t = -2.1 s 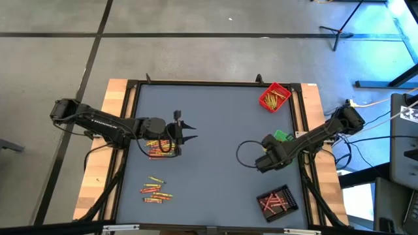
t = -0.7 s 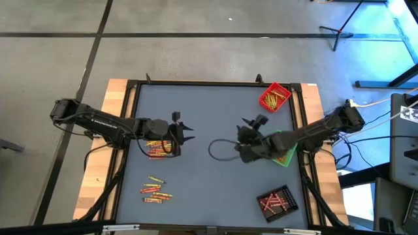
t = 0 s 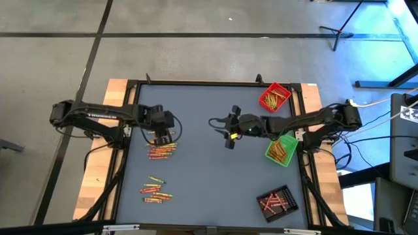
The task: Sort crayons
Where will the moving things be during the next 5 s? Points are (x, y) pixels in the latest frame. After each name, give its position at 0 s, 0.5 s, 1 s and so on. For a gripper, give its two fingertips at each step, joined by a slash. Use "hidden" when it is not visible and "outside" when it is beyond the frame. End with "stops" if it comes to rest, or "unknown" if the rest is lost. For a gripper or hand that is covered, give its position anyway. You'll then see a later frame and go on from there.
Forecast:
yellow crayon: (155, 132) hidden hidden hidden hidden hidden hidden (191, 136) (195, 141) hidden hidden
robot's left gripper: (167, 125)/(168, 131) (159, 125)/(160, 130) (153, 127)/(154, 132) (152, 129)/(153, 133) (153, 129)/(153, 129) (157, 120)/(157, 120) (180, 125)/(180, 125) (196, 138)/(196, 138) (198, 139)/(198, 140) (198, 141)/(198, 142) (198, 136)/(198, 142)
robot's right gripper: (215, 130)/(217, 122) (215, 131)/(217, 123) (215, 131)/(217, 123) (215, 131)/(217, 123) (215, 132)/(217, 124) (215, 136)/(216, 128) (209, 139)/(211, 127) (203, 145)/(203, 131) (193, 147)/(193, 138) (193, 144)/(193, 142) (208, 128)/(209, 126)

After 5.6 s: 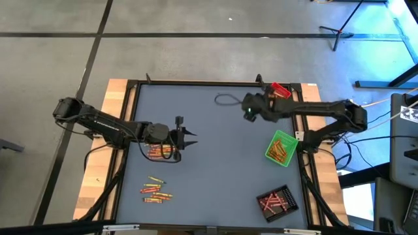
red crayon: hidden hidden hidden hidden hidden (163, 136) (163, 136) (163, 136) (163, 135) hidden (191, 131)
robot's left gripper: (198, 136)/(198, 141) (197, 137)/(197, 142) (197, 136)/(197, 142) (197, 138)/(196, 143) (181, 129)/(181, 134) (166, 124)/(167, 128) (165, 129)/(165, 133) (166, 130)/(166, 132) (165, 122)/(165, 123) (180, 120)/(180, 120) (195, 133)/(195, 133)
robot's right gripper: (253, 98)/(253, 97) (268, 91)/(269, 90) (270, 95)/(273, 93) (239, 95)/(246, 89) (215, 123)/(219, 113) (212, 139)/(213, 128) (213, 139)/(214, 128) (213, 139)/(214, 128) (213, 139)/(214, 129) (213, 140)/(215, 129) (211, 144)/(213, 130)

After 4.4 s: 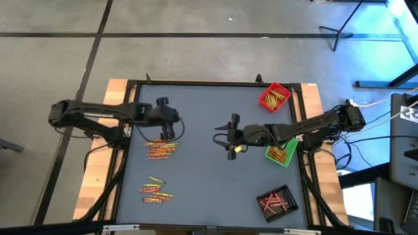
red crayon: hidden (190, 128) (195, 138) (196, 142) (196, 143) (202, 143) (220, 142) (239, 142) hidden hidden hidden
robot's left gripper: (177, 118)/(177, 119) (193, 130)/(193, 131) (197, 139)/(197, 139) (198, 141)/(198, 142) (197, 144)/(197, 144) (195, 140)/(194, 146) (187, 133)/(187, 139) stops
robot's right gripper: (213, 140)/(215, 129) (212, 143)/(214, 128) (203, 148)/(203, 134) (193, 150)/(193, 139) (193, 145)/(193, 144) (197, 142)/(197, 142) (217, 140)/(217, 139) (241, 146)/(242, 145) (258, 159)/(258, 157) (262, 186)/(262, 184) (266, 195)/(267, 193)

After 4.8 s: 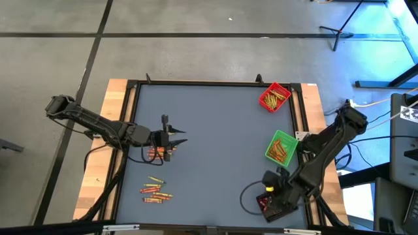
robot's left gripper: (187, 133)/(187, 139) (188, 132)/(188, 138) (188, 131)/(189, 137) (182, 133)/(182, 139) (169, 131)/(170, 136) (166, 134)/(166, 139) (166, 134)/(167, 139) (167, 131)/(168, 136) (170, 129)/(171, 133) (170, 131)/(170, 133) (172, 129)/(172, 130)
robot's right gripper: (265, 193)/(266, 192) (265, 196)/(267, 193) (247, 184)/(249, 176) (234, 140)/(237, 133) (221, 132)/(223, 125) (210, 133)/(211, 126) (210, 136)/(210, 129) stops

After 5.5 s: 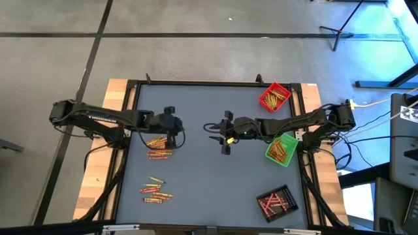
yellow crayon: hidden (197, 136) (199, 139) (201, 141) (201, 140) (201, 138) (206, 131) hidden hidden hidden (273, 103)
robot's left gripper: (184, 128)/(184, 129) (196, 135)/(196, 135) (201, 141)/(201, 141) (203, 142)/(203, 142) (203, 141)/(203, 142) (195, 140)/(194, 145) (177, 127)/(178, 133) (172, 121)/(173, 127) stops
robot's right gripper: (209, 136)/(210, 128) (206, 141)/(206, 129) (200, 144)/(199, 134) (198, 144)/(197, 138) (198, 142)/(197, 140) (198, 140)/(198, 139) (204, 131)/(204, 130) (226, 112)/(226, 111) (249, 100)/(249, 100) (265, 93)/(266, 93) (268, 91)/(269, 90)

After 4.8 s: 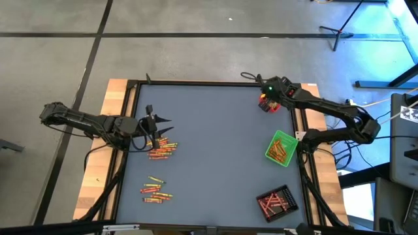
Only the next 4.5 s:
red crayon: (161, 144) (161, 144) hidden (161, 144) (161, 144) (161, 144) (161, 144) hidden (187, 132) (196, 141)
robot's left gripper: (173, 121)/(174, 127) (173, 121)/(174, 127) (176, 126)/(177, 131) (165, 126)/(166, 131) (160, 132)/(162, 136) (159, 134)/(161, 138) (159, 136)/(159, 137) (166, 124)/(166, 125) (192, 131)/(192, 132) (201, 141)/(201, 142)
robot's right gripper: (268, 92)/(269, 92) (265, 94)/(271, 90) (226, 115)/(228, 107) (216, 146)/(214, 136) (216, 147)/(215, 137) (216, 148)/(215, 138) (216, 148)/(215, 138) (217, 148)/(215, 138) (215, 147)/(214, 135) (209, 147)/(209, 134)

